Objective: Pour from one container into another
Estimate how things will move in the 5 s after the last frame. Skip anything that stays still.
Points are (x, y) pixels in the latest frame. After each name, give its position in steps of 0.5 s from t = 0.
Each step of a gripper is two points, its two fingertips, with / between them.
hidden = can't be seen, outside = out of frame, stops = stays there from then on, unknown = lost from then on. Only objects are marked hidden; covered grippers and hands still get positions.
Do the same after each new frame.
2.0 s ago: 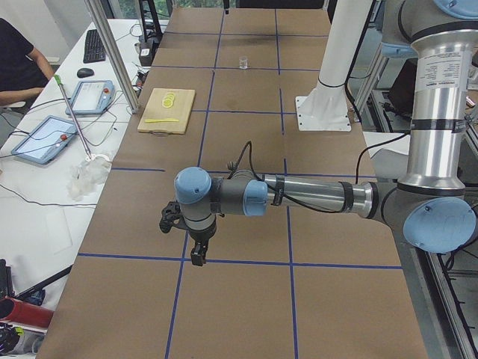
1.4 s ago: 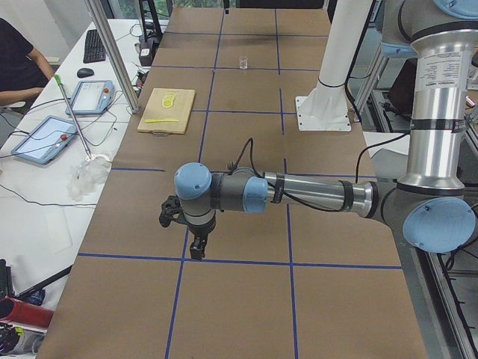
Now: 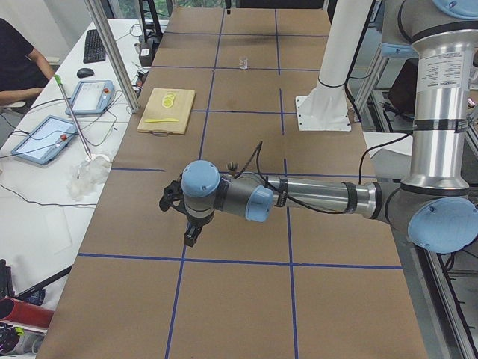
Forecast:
robot's left gripper: (194, 241)/(207, 217) (192, 236)/(206, 213) (190, 215)/(203, 194) (200, 178)/(209, 159) (219, 155)/(226, 138) (229, 159)/(234, 142) (243, 171)/(245, 153) (244, 179)/(246, 162) (242, 178)/(244, 161) (239, 181)/(240, 164) (237, 179)/(238, 163)

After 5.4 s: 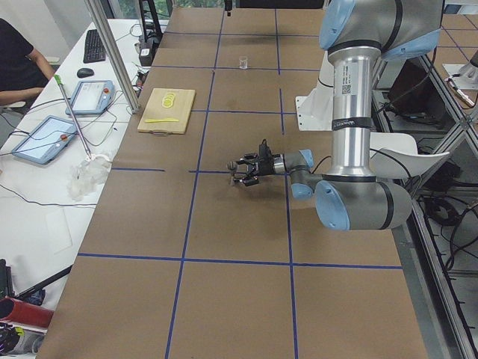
metal jigger: (232, 174) (232, 174) (232, 174) (232, 174) (232, 174) (232, 174) (232, 171) (232, 165) (232, 160) (231, 144) (230, 133)
robot's left gripper: (234, 180)/(235, 164) (231, 183)/(231, 168) (229, 184)/(230, 169) (228, 180)/(229, 168) (228, 181)/(229, 170) (228, 182)/(229, 172) (228, 179)/(229, 175) (227, 169)/(228, 165) (227, 164)/(228, 161) (226, 147)/(227, 144) (225, 135)/(226, 132)
robot's right gripper: (230, 18)/(228, 13) (230, 18)/(228, 13) (230, 18)/(228, 13) (230, 18)/(228, 13) (230, 18)/(228, 13) (230, 18)/(228, 13) (230, 18)/(228, 13) (229, 18)/(227, 13) (227, 19)/(224, 15) (225, 24)/(222, 20) (224, 40)/(223, 35)

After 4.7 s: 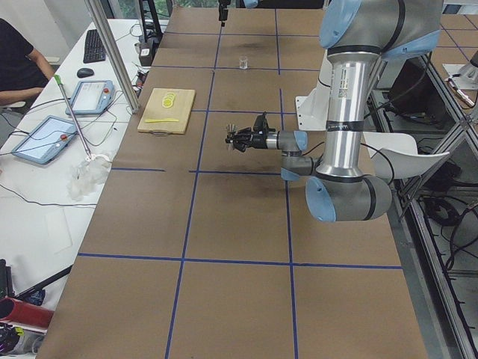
metal jigger: (231, 137) (229, 130) (227, 124) (226, 118) stops
robot's left gripper: (225, 140)/(227, 137) (224, 133)/(226, 130) (221, 128)/(223, 125) (221, 121)/(222, 119) stops
robot's right gripper: (223, 30)/(221, 25) (229, 43)/(228, 38) (242, 49)/(242, 43) (251, 54)/(250, 47) (252, 61)/(251, 53) (251, 65)/(251, 57) (248, 67)/(248, 59) (245, 67)/(246, 59) (244, 67)/(244, 59) stops

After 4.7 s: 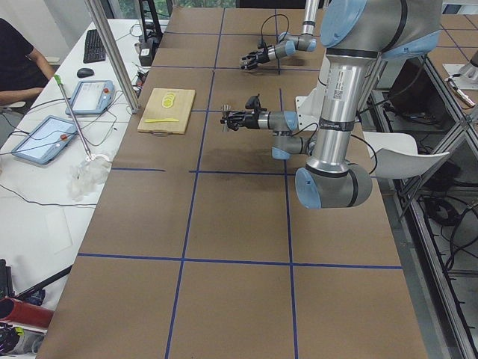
metal jigger: (226, 118) (226, 118) (226, 118) (227, 115) (227, 110) (228, 104) (231, 98) (234, 93) (236, 90) (238, 89) (240, 87)
small clear glass cup: (243, 63) (243, 63) (243, 62) (242, 59) (241, 55) (241, 52) (242, 52) (244, 53) stops
robot's left gripper: (220, 122)/(222, 119) (221, 121)/(222, 119) (220, 121)/(222, 119) (221, 120)/(223, 118) (222, 112)/(224, 110) (224, 106)/(227, 104) (227, 97)/(229, 95) (230, 94)/(233, 93) (231, 93)/(234, 92) (233, 91)/(236, 90) (236, 90)/(239, 89)
robot's right gripper: (242, 68)/(242, 61) (241, 69)/(242, 62) (240, 67)/(240, 63) (237, 63)/(238, 58) (237, 58)/(237, 53) (236, 56)/(236, 51) (237, 58)/(236, 53) (242, 58)/(240, 52) (244, 60)/(242, 54) stops

